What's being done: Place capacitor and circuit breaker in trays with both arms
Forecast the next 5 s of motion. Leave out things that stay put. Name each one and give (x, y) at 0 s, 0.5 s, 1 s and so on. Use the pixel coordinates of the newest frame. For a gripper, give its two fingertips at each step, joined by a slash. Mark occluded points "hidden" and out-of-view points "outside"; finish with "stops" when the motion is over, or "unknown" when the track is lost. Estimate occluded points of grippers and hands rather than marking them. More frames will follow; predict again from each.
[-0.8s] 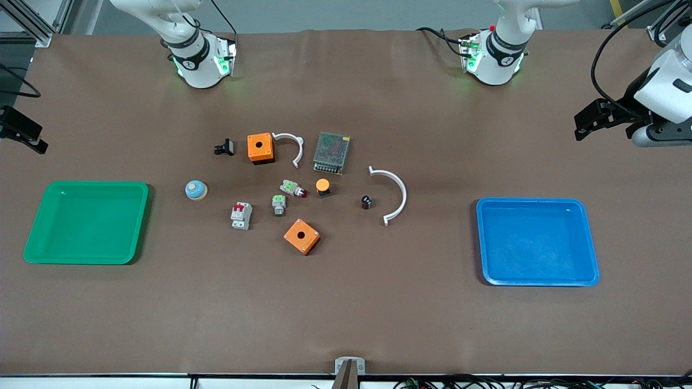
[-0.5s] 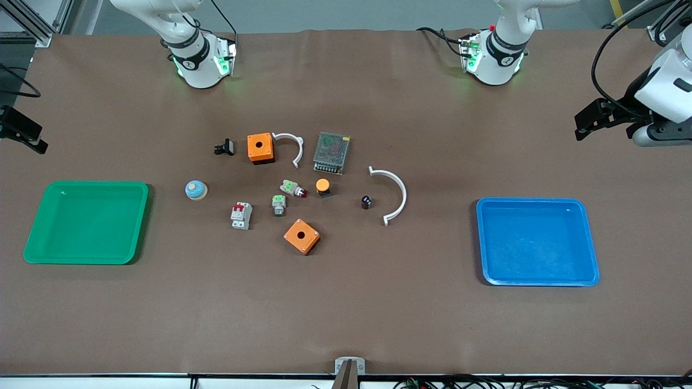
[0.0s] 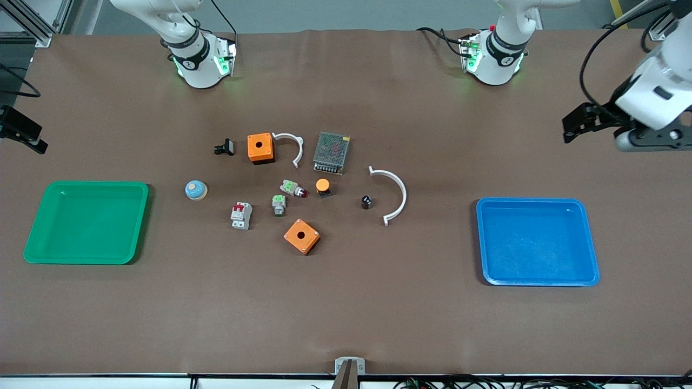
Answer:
white circuit breaker with red switches: (241, 215) (241, 215) (241, 215) (241, 215) (241, 215) (241, 215) (241, 215) (220, 216) (168, 218) (115, 220) (96, 222)
robot's left gripper: (567, 140)/(613, 138) (482, 177)/(521, 170) (417, 198)/(449, 186) (382, 206)/(409, 192) (366, 206)/(385, 194) (358, 207)/(373, 196) (361, 205)/(369, 200) (385, 232)/(393, 225) (455, 247)/(464, 240) (518, 250)/(528, 244) (546, 245)/(556, 241)
robot's right gripper: outside/(43, 150) (25, 161)/(73, 160) (107, 189)/(149, 185) (165, 211)/(200, 207) (198, 214)/(230, 213) (208, 214)/(238, 214) (220, 215)/(248, 215) (231, 214)/(247, 214) (222, 218)/(234, 219) (119, 221)/(132, 222) (63, 216)/(75, 217)

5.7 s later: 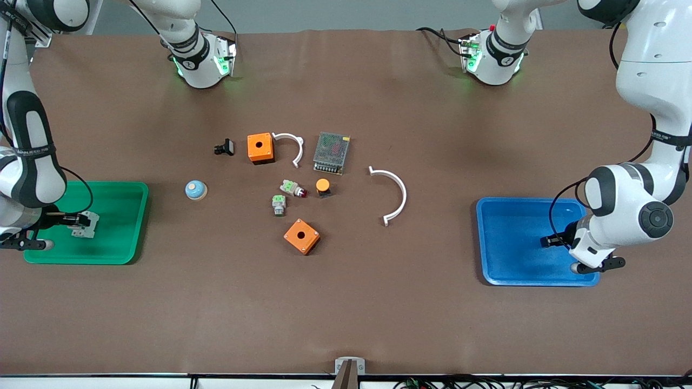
robot's left gripper: (544, 244)/(560, 241) (553, 253)/(583, 248) (588, 239)/(626, 234) (604, 168)/(649, 163) (591, 135)/(639, 132) (595, 130)/(643, 126) (599, 130)/(647, 126) (598, 132)/(645, 129) (594, 135)/(641, 132) (584, 138)/(629, 136) (588, 138)/(634, 136)
robot's right gripper: (74, 222)/(86, 223) (66, 221)/(88, 221) (44, 192)/(79, 192) (66, 172)/(105, 173) (42, 167)/(84, 169) (10, 165)/(57, 167) (3, 161)/(51, 163) stops

